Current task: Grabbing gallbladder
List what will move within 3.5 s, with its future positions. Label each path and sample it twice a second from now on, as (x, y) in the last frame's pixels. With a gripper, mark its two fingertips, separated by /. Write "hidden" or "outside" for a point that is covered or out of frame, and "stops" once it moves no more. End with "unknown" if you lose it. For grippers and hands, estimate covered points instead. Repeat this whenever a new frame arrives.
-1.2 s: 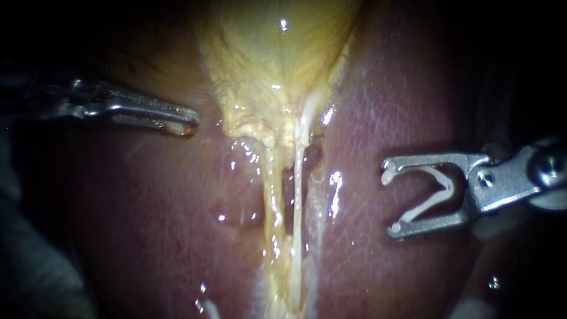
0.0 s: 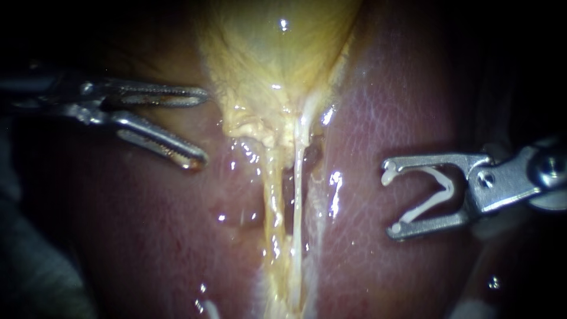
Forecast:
left gripper: (207, 95)/(205, 162) (229, 101)/(227, 156) (250, 106)/(250, 149) (265, 111)/(265, 144) (270, 114)/(268, 140) (270, 116)/(267, 134) (266, 116)/(263, 127) (258, 115)/(255, 125)

